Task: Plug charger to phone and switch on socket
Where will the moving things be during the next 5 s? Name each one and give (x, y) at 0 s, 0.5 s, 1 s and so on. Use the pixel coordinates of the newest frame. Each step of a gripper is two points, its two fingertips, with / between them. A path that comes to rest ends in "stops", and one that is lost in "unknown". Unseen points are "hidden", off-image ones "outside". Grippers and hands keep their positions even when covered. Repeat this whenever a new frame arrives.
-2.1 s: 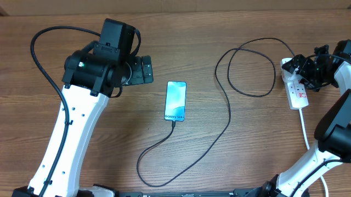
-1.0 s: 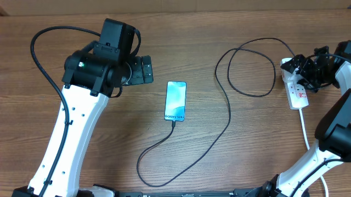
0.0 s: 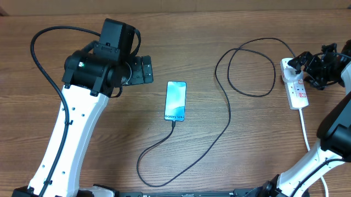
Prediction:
robot's right gripper: (289, 63)/(305, 77) (284, 66)/(301, 79) (284, 67)/(301, 80) (284, 67)/(301, 80) (283, 67)/(300, 80) (282, 67)/(298, 80) (282, 68)/(297, 84) (299, 61)/(318, 79) (321, 57)/(344, 79) (331, 61)/outside (331, 61)/outside

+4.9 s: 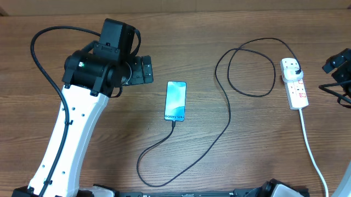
robot's left gripper: (114, 75)/(146, 71) (114, 75)/(146, 71) (114, 75)/(146, 71) (114, 75)/(146, 71) (116, 73)/(147, 71) (113, 81)/(143, 80) (99, 83)/(129, 84) (87, 99)/(117, 99) (86, 110)/(115, 107) (90, 116)/(119, 115) (91, 115)/(121, 115)

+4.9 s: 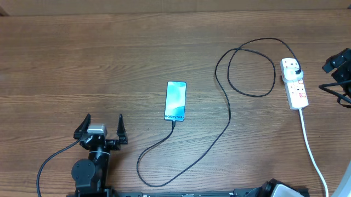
robot's right gripper: (331, 61)/outside (331, 61)/outside (331, 61)/outside (331, 61)/outside (331, 60)/outside (313, 44)/(338, 64) (285, 56)/(309, 69) (268, 71)/(295, 77) (267, 87)/(295, 90) (263, 103)/(290, 104) (262, 107)/(289, 110)

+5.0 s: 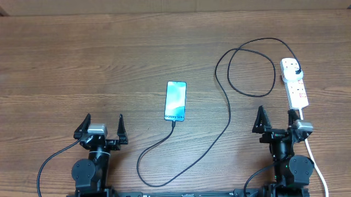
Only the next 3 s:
robot's right gripper: (262, 107)/(289, 110) (259, 109)/(288, 110) (252, 111)/(282, 108) stops

